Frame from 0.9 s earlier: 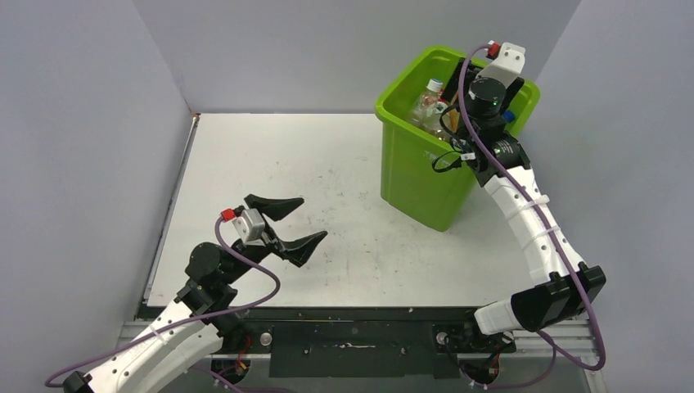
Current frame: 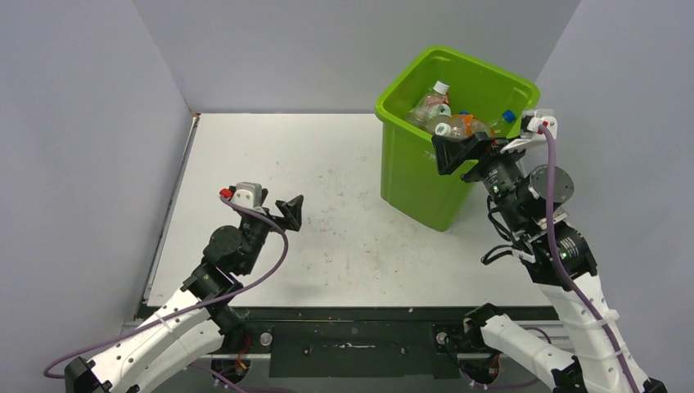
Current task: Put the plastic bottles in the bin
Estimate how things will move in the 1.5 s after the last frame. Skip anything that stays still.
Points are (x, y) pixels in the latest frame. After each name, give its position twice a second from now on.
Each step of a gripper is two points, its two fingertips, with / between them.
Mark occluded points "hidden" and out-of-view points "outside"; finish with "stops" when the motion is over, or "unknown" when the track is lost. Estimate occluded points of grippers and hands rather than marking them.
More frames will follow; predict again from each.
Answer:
robot's left gripper: (267, 189)/(301, 195) (250, 190)/(284, 184) stops
robot's right gripper: (436, 136)/(471, 135) (462, 188)/(492, 187) (468, 211)/(492, 231) (476, 208)/(500, 234)

